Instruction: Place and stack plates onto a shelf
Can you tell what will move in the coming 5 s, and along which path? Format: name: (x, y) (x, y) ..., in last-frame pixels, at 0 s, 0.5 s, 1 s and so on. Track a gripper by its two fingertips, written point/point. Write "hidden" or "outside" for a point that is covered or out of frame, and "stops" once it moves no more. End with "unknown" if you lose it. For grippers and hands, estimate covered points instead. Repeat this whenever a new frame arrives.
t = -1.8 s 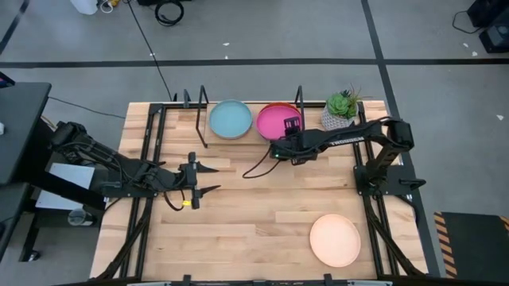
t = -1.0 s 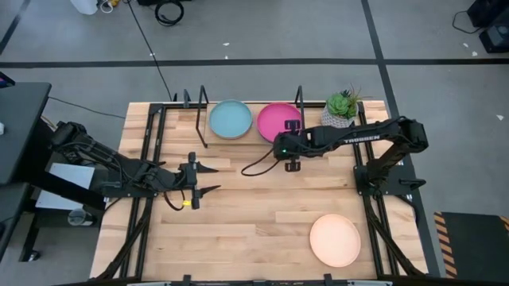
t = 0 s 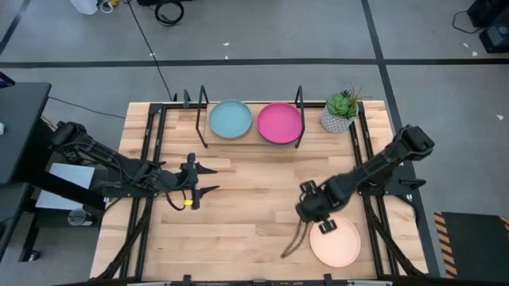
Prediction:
peach plate: (335, 240) (338, 240) (340, 239) (323, 228) (301, 218) (289, 212) (284, 212) (281, 212) (281, 210) (280, 208) (275, 199)
robot's left gripper: (218, 172)/(220, 186) (218, 172)/(220, 186) (222, 179)/(222, 193) (237, 183)/(237, 196) (251, 196)/(247, 206) (264, 201)/(259, 208) (267, 204)/(263, 209) (267, 207)/(264, 210) stops
robot's right gripper: (312, 216)/(309, 209) (330, 217)/(329, 211) (333, 214)/(333, 214) (313, 205)/(313, 205) (298, 197)/(298, 197) (289, 192)/(289, 192) (284, 192)/(284, 192) (282, 191)/(282, 191) (281, 191)/(281, 190) (281, 186)/(281, 184) (289, 171)/(290, 167)

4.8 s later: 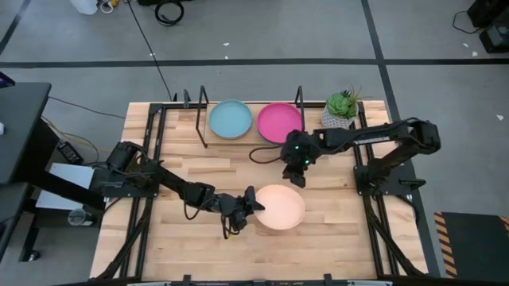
peach plate: (279, 207) (269, 188) (258, 169) (252, 149) (251, 127) (243, 117) (236, 118) (230, 119) stops
robot's left gripper: (265, 208)/(264, 210) (260, 205)/(259, 207) (247, 186)/(247, 189) (239, 152)/(239, 154) (245, 132)/(246, 135) (242, 128)/(242, 130) (233, 129)/(233, 132) (230, 127)/(231, 130) (232, 129)/(233, 137) (252, 153)/(252, 161) (255, 164)/(254, 170)
robot's right gripper: (283, 179)/(283, 175) (298, 162)/(299, 157) (303, 165)/(304, 160) (301, 178)/(301, 172) (301, 178)/(301, 173) (300, 179)/(301, 173) (300, 180)/(301, 174) (300, 180)/(301, 174) (299, 181)/(300, 176) (301, 181)/(301, 176) (304, 173)/(304, 169)

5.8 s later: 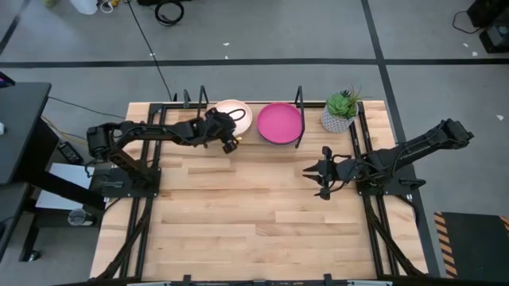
robot's left gripper: (233, 125)/(235, 130) (233, 127)/(235, 132) (234, 137)/(235, 143) (212, 153)/(213, 159) (204, 159)/(205, 164) (205, 163)/(205, 169) stops
robot's right gripper: (303, 175)/(303, 171) (302, 175)/(303, 171) (307, 167)/(308, 164) (311, 162)/(311, 161) (319, 155)/(320, 154) (319, 157)/(320, 155) (327, 147)/(328, 145) (321, 156)/(321, 154) stops

